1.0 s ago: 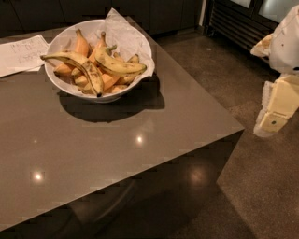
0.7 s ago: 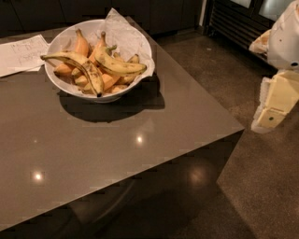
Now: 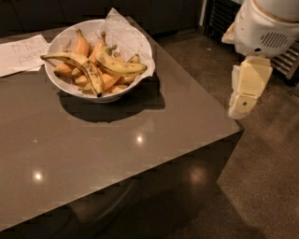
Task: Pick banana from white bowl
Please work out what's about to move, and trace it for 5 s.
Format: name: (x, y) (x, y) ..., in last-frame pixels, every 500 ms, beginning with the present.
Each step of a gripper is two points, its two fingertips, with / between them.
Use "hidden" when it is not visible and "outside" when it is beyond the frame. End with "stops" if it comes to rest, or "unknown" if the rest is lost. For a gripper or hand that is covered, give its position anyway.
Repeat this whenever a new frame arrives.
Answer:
robot gripper with yellow fingers: (235, 115)/(224, 40) (226, 105)/(217, 32) (189, 80)/(187, 15) (181, 76)/(182, 10) (160, 67)/(164, 7) (140, 61)/(146, 9) (134, 63)/(141, 18) (128, 65)/(137, 27) (123, 69)/(132, 37) (122, 72)/(130, 42) (121, 74)/(128, 48)

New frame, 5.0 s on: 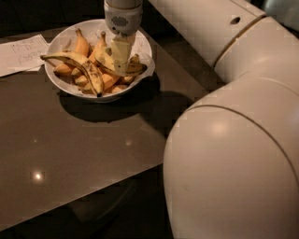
yellow banana with green stem: (119, 64) (119, 64) (119, 64) (118, 61) (118, 57) (118, 54) (118, 53) (119, 52) (118, 49) (127, 48) (136, 51)
robot gripper with yellow fingers: (121, 74)/(128, 48) (119, 76)/(126, 51) (117, 78)/(123, 57) (117, 75)/(123, 56) (118, 71)/(122, 55) (118, 69)/(122, 54) (118, 67)/(122, 53) (118, 66)/(123, 51) (117, 64)/(122, 48) (124, 64)/(131, 48) (131, 69)/(139, 52)

